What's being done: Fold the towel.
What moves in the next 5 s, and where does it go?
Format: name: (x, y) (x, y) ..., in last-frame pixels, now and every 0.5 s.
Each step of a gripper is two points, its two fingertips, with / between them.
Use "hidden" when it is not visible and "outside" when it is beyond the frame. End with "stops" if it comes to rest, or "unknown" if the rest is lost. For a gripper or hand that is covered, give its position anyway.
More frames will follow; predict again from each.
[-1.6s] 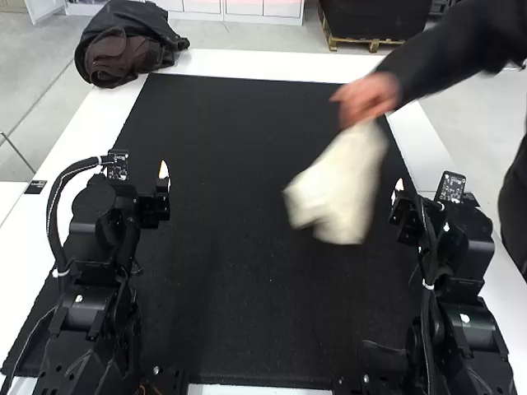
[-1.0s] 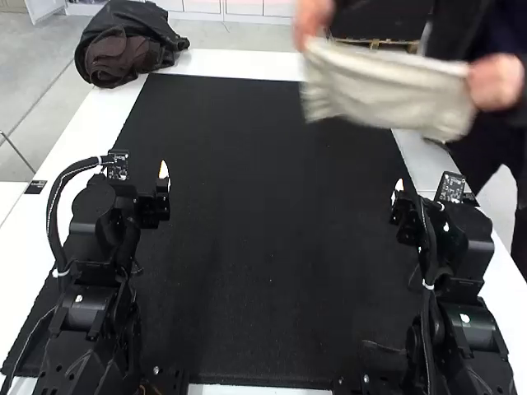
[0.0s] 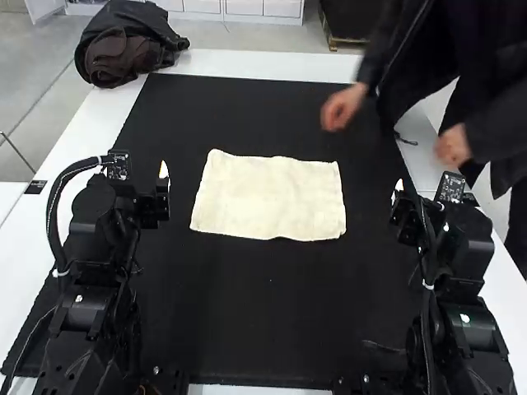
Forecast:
robot's left gripper: (120, 167)/(163, 165) (120, 167)/(163, 165) (120, 167)/(163, 165) (120, 167)/(163, 165) (120, 167)/(163, 165) (117, 157)/(162, 157) (104, 125)/(154, 127) (114, 54)/(161, 56) (149, 124)/(184, 126) (166, 150)/(197, 155) (180, 151)/(208, 157)
robot's right gripper: (403, 181)/(446, 189) (403, 181)/(446, 189) (403, 181)/(446, 189) (403, 181)/(446, 189) (403, 181)/(445, 189) (408, 164)/(456, 165) (400, 149)/(449, 131) (399, 75)/(444, 67) (367, 146)/(398, 147) (349, 149)/(379, 146) (342, 152)/(370, 149)

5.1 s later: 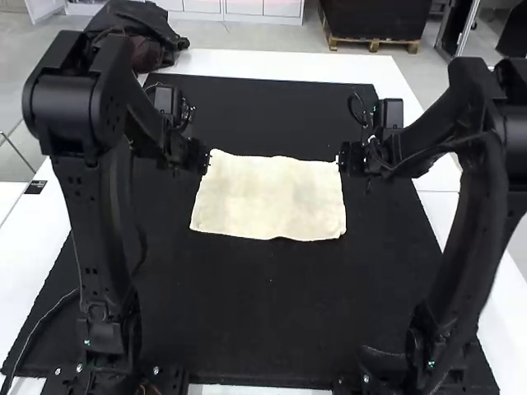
robot's left gripper: (182, 152)/(209, 157) (189, 151)/(215, 156) (196, 152)/(221, 157) (197, 159)/(222, 163) (201, 163)/(218, 166) (210, 163)/(210, 163) (208, 151)/(208, 151) (203, 154)/(203, 154) (201, 159)/(201, 159) (198, 161)/(198, 161) (189, 169)/(189, 169)
robot's right gripper: (340, 154)/(368, 152) (335, 155)/(362, 152) (330, 161)/(356, 156) (326, 167)/(351, 161) (326, 169)/(343, 165) (333, 166)/(333, 166) (334, 159)/(334, 159) (337, 154)/(337, 154) (339, 155)/(339, 155) (340, 162)/(340, 162) (343, 174)/(343, 174)

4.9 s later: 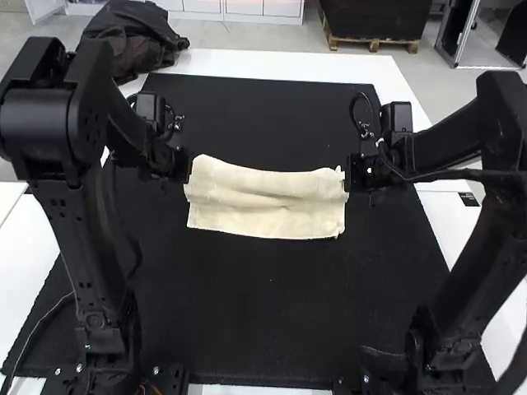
cream towel: (266, 202) (266, 207) (266, 212) (266, 216) (266, 218) (266, 218) (265, 218) (264, 218) (264, 218) (266, 217) (268, 214)
robot's left gripper: (190, 167)/(190, 167) (189, 177)/(189, 177) (188, 192)/(188, 192) (188, 198)/(188, 198) (170, 192)/(200, 199) (159, 163)/(190, 166) stops
robot's right gripper: (343, 171)/(343, 171) (344, 184)/(344, 184) (345, 199)/(345, 199) (343, 196)/(344, 196) (335, 197)/(361, 192) (337, 210)/(363, 207) (335, 213)/(359, 210) (327, 212)/(351, 208) (325, 212)/(349, 209) (339, 211)/(339, 211) (342, 192)/(342, 192)

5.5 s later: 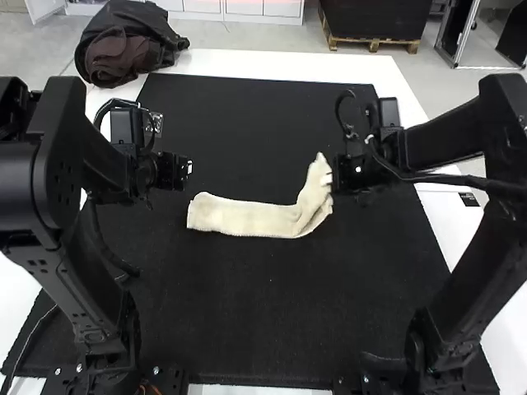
cream towel: (266, 211) (253, 210) (238, 210) (230, 210) (227, 212) stops
robot's left gripper: (158, 159)/(190, 162) (157, 158)/(189, 161) (139, 157)/(172, 157) (124, 159)/(159, 159) stops
robot's right gripper: (324, 176)/(324, 176) (280, 179)/(280, 179) (244, 183)/(244, 183) (221, 182)/(221, 182) (211, 180)/(215, 179) (195, 178)/(215, 171) (217, 158)/(217, 158) (222, 185)/(222, 185) (221, 195)/(221, 195) (218, 198)/(218, 198) (213, 207)/(213, 207)

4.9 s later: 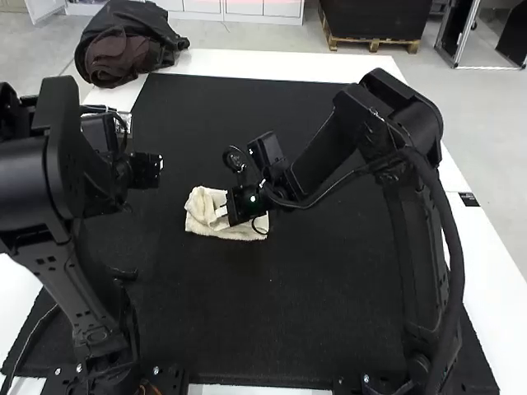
robot's left gripper: (124, 156)/(159, 156) (124, 157)/(159, 156) (125, 163)/(159, 161) (125, 163)/(159, 161) (125, 163)/(159, 161) (125, 161)/(159, 160) (125, 161)/(159, 159) (125, 164)/(159, 161) (136, 99)/(171, 99) (149, 47)/(189, 52) (130, 35)/(176, 40)
robot's right gripper: (216, 209)/(216, 209) (205, 203)/(205, 203) (192, 208)/(192, 208) (202, 199)/(202, 199) (206, 195)/(206, 195) (211, 196)/(211, 196) (212, 211)/(212, 211) (212, 155)/(212, 155) (279, 29)/(279, 29) (366, 12)/(366, 12) (427, 23)/(427, 23)

